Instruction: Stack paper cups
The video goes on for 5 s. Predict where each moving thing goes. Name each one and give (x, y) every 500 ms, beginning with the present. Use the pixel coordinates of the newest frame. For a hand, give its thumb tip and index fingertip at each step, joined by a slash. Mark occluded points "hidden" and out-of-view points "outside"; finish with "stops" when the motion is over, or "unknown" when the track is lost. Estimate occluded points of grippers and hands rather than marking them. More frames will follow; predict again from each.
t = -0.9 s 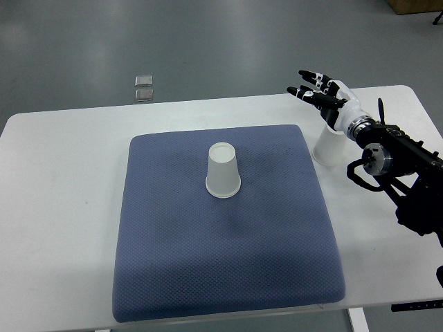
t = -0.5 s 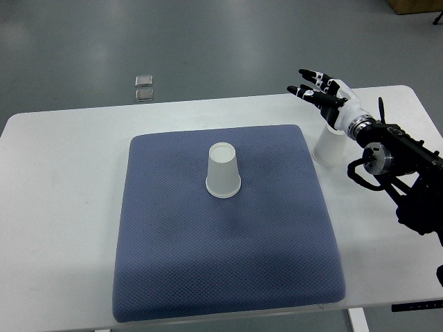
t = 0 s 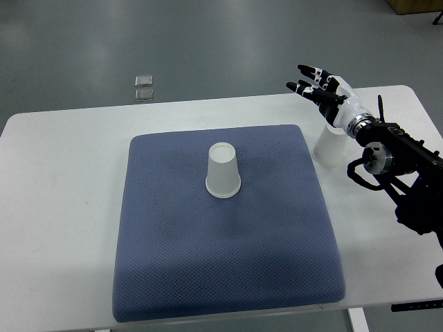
white paper cup: (330, 142) (330, 142) (330, 142) (330, 142) (330, 142) (330, 142) (332, 142) (333, 130) (293, 97) (234, 111) (232, 124)
five-fingered robot hand: (287, 85)/(299, 66) (293, 74)/(305, 55) (303, 99)/(305, 78) (313, 124)/(306, 100) (324, 144)/(308, 119) (335, 147)/(318, 123) (341, 147)/(325, 126) (340, 134)/(327, 114) (302, 102)/(287, 77) (248, 114)/(224, 89) (244, 126)/(219, 105)

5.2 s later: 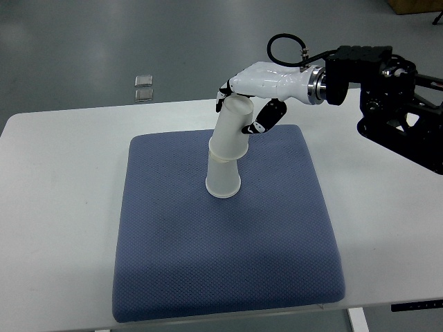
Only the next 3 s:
white paper cup: (231, 129) (223, 139) (227, 141) (224, 158) (223, 168) stops
five-fingered robot hand: (243, 131)/(217, 111) (233, 141)/(208, 122) (239, 142)/(212, 126) (242, 144)/(214, 125) (255, 127)/(237, 102) (282, 94)/(285, 69) (295, 89)/(307, 70)

